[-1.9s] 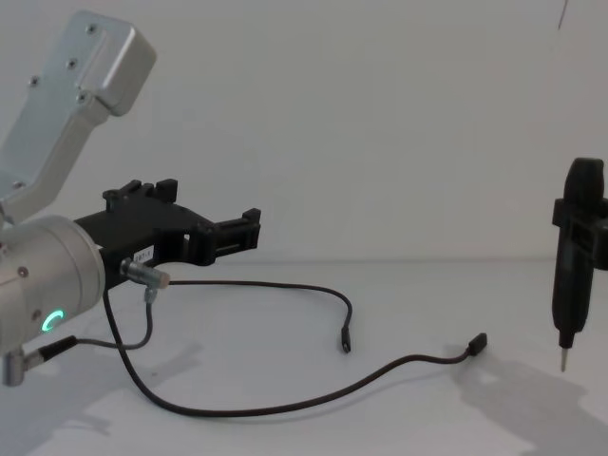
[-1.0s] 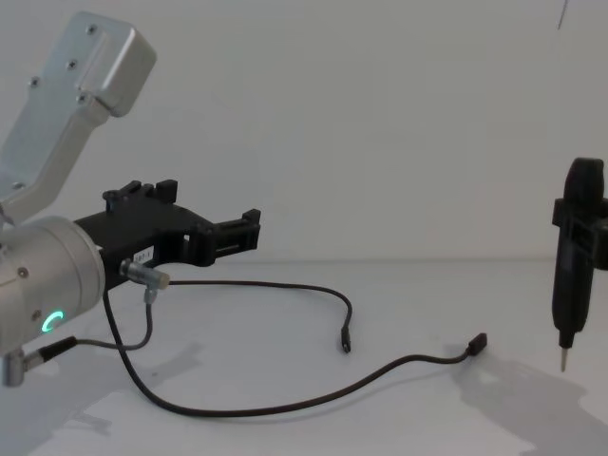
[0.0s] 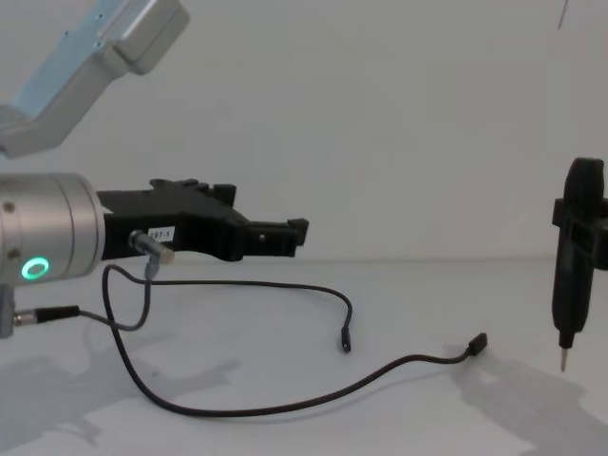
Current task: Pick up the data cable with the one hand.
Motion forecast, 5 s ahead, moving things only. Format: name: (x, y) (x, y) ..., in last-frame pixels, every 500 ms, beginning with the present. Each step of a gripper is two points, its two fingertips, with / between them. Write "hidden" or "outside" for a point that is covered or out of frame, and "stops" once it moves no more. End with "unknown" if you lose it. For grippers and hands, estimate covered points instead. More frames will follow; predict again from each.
black data cable: (268, 348) (268, 348) (268, 348) (268, 348) (268, 348) (268, 348) (268, 348) (268, 348) (262, 344) (260, 343) (259, 337)
black voltage tester pen: (576, 255) (576, 255) (576, 255) (576, 255) (576, 255) (576, 255) (576, 255) (576, 255) (576, 255) (576, 255) (551, 268)
robot's left gripper: (238, 186)/(307, 223) (283, 221)/(345, 259) (314, 259)/(377, 296) (340, 286)/(405, 324) (359, 317)/(424, 358) (366, 332)/(432, 373) (369, 337)/(433, 377) (382, 345)/(421, 370) (393, 353)/(403, 360) (395, 355)/(399, 357) (395, 351)/(399, 354)

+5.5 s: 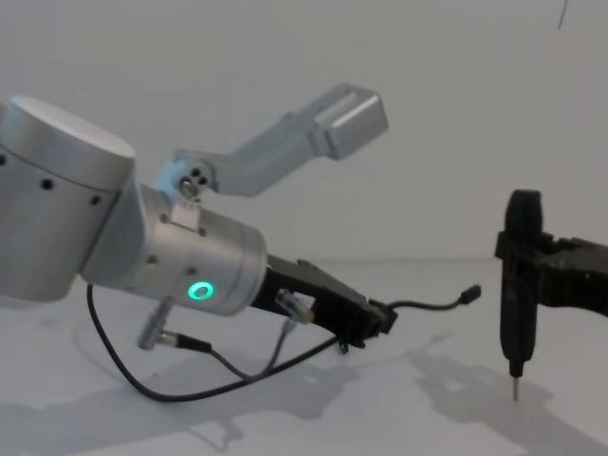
black data cable: (258, 329) (251, 313) (246, 309) (245, 307) (244, 307) (244, 306) (240, 298) (240, 310) (240, 321) stops
black voltage tester pen: (520, 284) (506, 271) (533, 218) (540, 198) (549, 123) (545, 73) (528, 122) (521, 130) (514, 122) (511, 151) (508, 181)
robot's left gripper: (390, 312)/(394, 315) (370, 278)/(373, 282) (359, 270)/(363, 274) (357, 268)/(361, 272) (356, 267)/(360, 271) (356, 266)/(359, 270) (348, 252)/(351, 256) (345, 274)/(348, 278) (342, 297)/(344, 302) (341, 304)/(343, 309) (340, 306)/(343, 311)
robot's right gripper: (506, 248)/(528, 245) (487, 234)/(511, 230) (512, 182)/(538, 176) (519, 164)/(545, 158) (537, 80)/(564, 77) (544, 26)/(571, 26) (524, 83)/(549, 86) (514, 93)/(539, 95) (505, 85)/(531, 85) (496, 133)/(521, 133) (496, 152)/(521, 152)

